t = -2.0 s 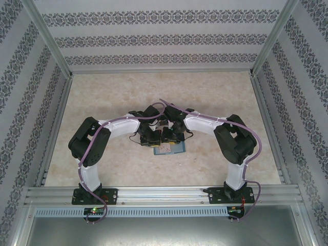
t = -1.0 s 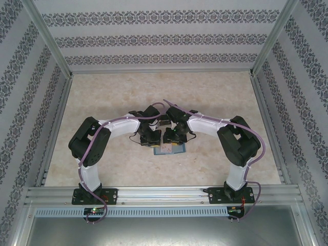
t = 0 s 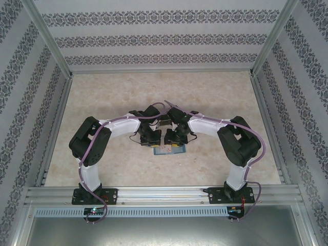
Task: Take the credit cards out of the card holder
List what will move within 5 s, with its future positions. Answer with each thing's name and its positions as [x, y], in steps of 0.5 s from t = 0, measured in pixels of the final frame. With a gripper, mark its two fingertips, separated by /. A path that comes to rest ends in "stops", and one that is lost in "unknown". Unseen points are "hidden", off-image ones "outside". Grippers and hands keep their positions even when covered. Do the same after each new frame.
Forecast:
pale pink credit card: [166, 145] [166, 144] [167, 144] [171, 143] [174, 142] [174, 141] [173, 141] [173, 140] [173, 139] [172, 136] [171, 130]
robot's left gripper: [158, 146]/[158, 146] [158, 146]/[158, 146] [158, 146]/[158, 146] [158, 146]/[159, 146] [159, 146]/[159, 146] [159, 146]/[159, 146] [158, 146]/[159, 146] [154, 144]/[155, 144] [151, 141]/[152, 141] [144, 140]/[145, 140] [141, 142]/[142, 142]
robot's right gripper: [167, 145]/[172, 145] [168, 145]/[171, 145] [169, 144]/[169, 144] [173, 143]/[174, 143] [178, 142]/[179, 142] [178, 140]/[178, 140] [171, 142]/[173, 142] [172, 142]/[173, 142] [173, 141]/[174, 141] [172, 135]/[172, 135] [173, 134]/[173, 134]

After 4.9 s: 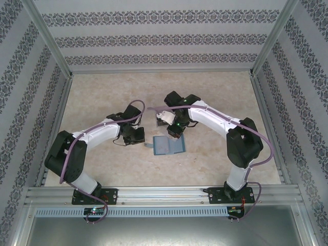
pale pink credit card: [172, 133] [168, 120] [165, 111] stops
robot's left gripper: [142, 141]/[143, 141] [139, 144]/[140, 144] [138, 143]/[139, 143] [136, 143]/[137, 142] [135, 143]/[136, 143] [135, 143]/[136, 143] [139, 137]/[140, 137] [144, 135]/[145, 135] [149, 134]/[150, 134] [151, 139]/[151, 139] [150, 143]/[150, 143]
robot's right gripper: [173, 135]/[173, 134] [175, 123]/[175, 123] [171, 109]/[171, 109] [169, 108]/[169, 108] [169, 111]/[169, 109] [170, 106]/[170, 103] [172, 106]/[173, 103] [175, 115]/[176, 114] [167, 127]/[167, 127] [161, 136]/[163, 136] [157, 144]/[161, 145]

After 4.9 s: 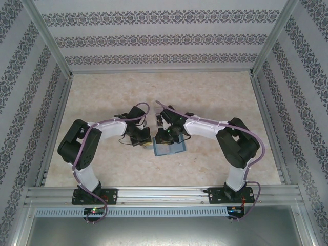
robot's left gripper: [150, 143]/[150, 143] [150, 143]/[150, 143] [150, 143]/[150, 143] [150, 143]/[150, 143] [150, 143]/[150, 143] [150, 143]/[150, 143] [150, 143]/[151, 143] [153, 141]/[153, 141] [154, 141]/[154, 141] [157, 144]/[157, 144] [160, 145]/[160, 145]
robot's right gripper: [158, 143]/[161, 143] [158, 146]/[162, 146] [161, 146]/[166, 146] [163, 146]/[170, 145] [163, 147]/[173, 145] [164, 147]/[172, 145] [168, 146]/[170, 146] [166, 144]/[167, 144] [157, 142]/[158, 142] [164, 140]/[165, 141] [170, 144]/[171, 144]

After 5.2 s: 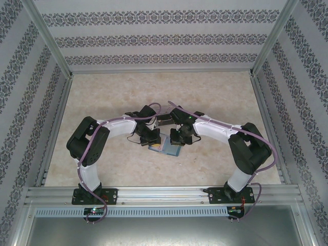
robot's left gripper: [160, 145]/[160, 145] [160, 145]/[160, 145] [160, 145]/[160, 145] [165, 144]/[165, 144] [167, 148]/[167, 148] [164, 146]/[164, 146] [157, 140]/[157, 140] [154, 143]/[154, 143] [154, 144]/[155, 144] [155, 145]/[155, 145] [157, 139]/[157, 139]
robot's right gripper: [174, 144]/[175, 144] [178, 146]/[180, 146] [179, 145]/[183, 144] [176, 139]/[179, 140] [170, 137]/[171, 138] [168, 140]/[168, 140] [162, 138]/[162, 138] [162, 144]/[165, 145] [163, 143]/[167, 144] [164, 142]/[169, 143] [166, 142]/[172, 144]

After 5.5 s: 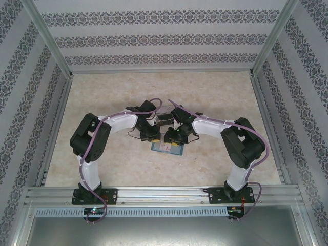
robot's right gripper: [166, 142]/[172, 144] [166, 141]/[172, 143] [167, 141]/[171, 143] [166, 142]/[171, 144] [167, 142]/[170, 144] [167, 141]/[168, 141] [173, 142]/[173, 142] [175, 141]/[176, 141] [170, 142]/[172, 142] stops

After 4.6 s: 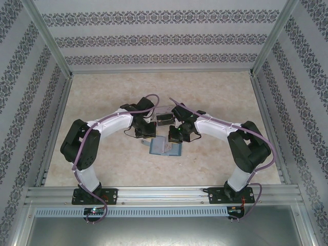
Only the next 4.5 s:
pale pink credit card: [170, 142] [171, 141] [173, 137] [171, 126] [168, 115] [162, 109] [162, 109] [163, 110] stops
robot's left gripper: [153, 137]/[153, 137] [154, 138]/[154, 138] [154, 141]/[154, 141] [152, 144]/[152, 144] [147, 147]/[147, 147] [138, 148]/[138, 148] [135, 147]/[135, 147] stops
robot's right gripper: [170, 142]/[171, 142] [171, 139]/[171, 139] [172, 136]/[172, 136] [177, 127]/[177, 127] [173, 115]/[173, 115] [168, 109]/[168, 108] [166, 109]/[166, 109] [166, 111]/[166, 111] [164, 108]/[164, 106] [163, 102]/[163, 101]

